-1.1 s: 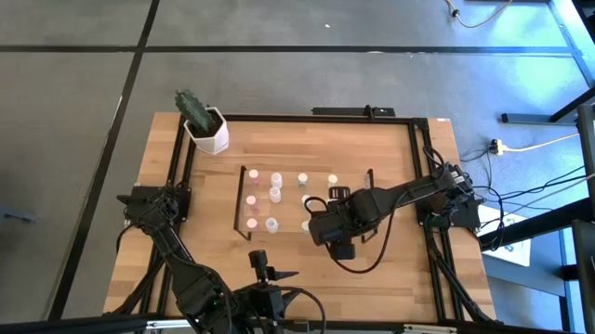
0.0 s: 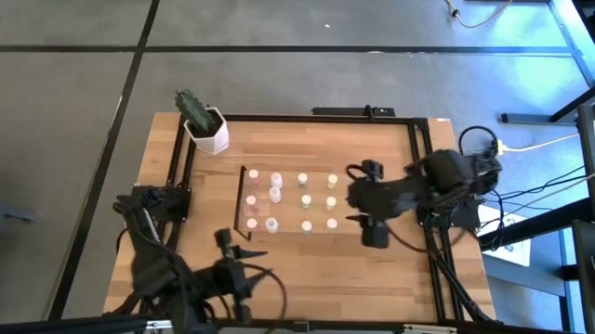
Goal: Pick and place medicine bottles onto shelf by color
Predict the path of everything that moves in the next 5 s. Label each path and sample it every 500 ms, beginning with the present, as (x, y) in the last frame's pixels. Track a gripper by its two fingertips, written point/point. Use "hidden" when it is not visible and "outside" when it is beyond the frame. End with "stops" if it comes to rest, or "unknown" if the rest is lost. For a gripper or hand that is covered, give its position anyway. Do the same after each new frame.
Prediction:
robot's left gripper: (270, 254)/(274, 268) (233, 248)/(238, 264) (220, 200)/(225, 212) (205, 162)/(209, 173) (201, 156)/(202, 166) (207, 165)/(206, 173) (206, 165)/(205, 173) (205, 184)/(204, 194) (213, 168)/(218, 177) (199, 140)/(206, 147) (209, 172)/(208, 183)
robot's right gripper: (345, 218)/(346, 201) (368, 225)/(367, 206) (392, 220)/(392, 205) (413, 202)/(413, 189) (421, 176)/(420, 166) (415, 185)/(412, 176) (408, 198)/(405, 188) (417, 194)/(412, 184) stops

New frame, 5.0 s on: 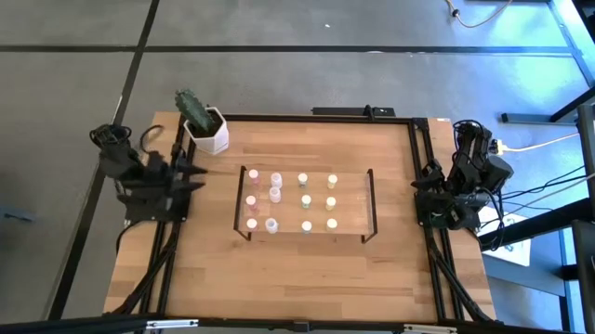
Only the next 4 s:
robot's left gripper: (209, 172)/(208, 183) (212, 178)/(209, 190) (226, 185)/(224, 196) stops
robot's right gripper: (417, 195)/(412, 185) (417, 196)/(412, 185) (413, 204)/(409, 193) (405, 234)/(399, 223) (397, 231)/(392, 220) stops

